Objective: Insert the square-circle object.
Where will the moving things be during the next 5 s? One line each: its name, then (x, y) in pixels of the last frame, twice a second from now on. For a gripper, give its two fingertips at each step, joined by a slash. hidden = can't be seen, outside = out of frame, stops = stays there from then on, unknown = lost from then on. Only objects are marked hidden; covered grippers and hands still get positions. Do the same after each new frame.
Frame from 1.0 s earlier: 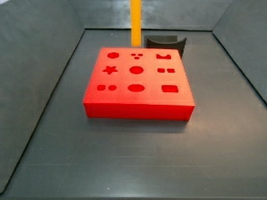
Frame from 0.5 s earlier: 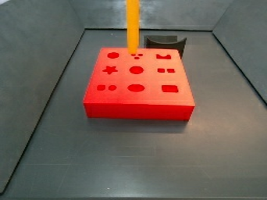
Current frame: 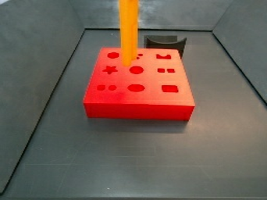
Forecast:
orange two-pronged peg: (129, 19) (124, 24) (118, 32) (114, 39) (111, 43) (99, 40) (91, 37) (93, 36) (93, 45) (98, 47) (103, 46)
gripper: outside (130, 1)/outside (120, 17)/(115, 9) (109, 31)/(110, 21) (108, 32)/(113, 24) (96, 26)/(102, 19) (80, 24)/(88, 16) (88, 21)/(93, 14) (86, 33)/(92, 25) (92, 35)/(97, 27) (101, 35)/(105, 27)

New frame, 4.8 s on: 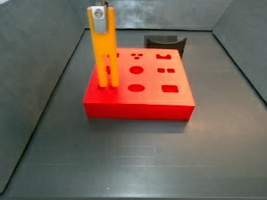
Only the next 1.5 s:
orange two-pronged peg: (104, 45) (102, 49) (101, 54) (98, 65)
gripper: (100, 33)/(104, 26) (96, 39)/(101, 30) (96, 43)/(100, 34) (93, 55)/(97, 46)

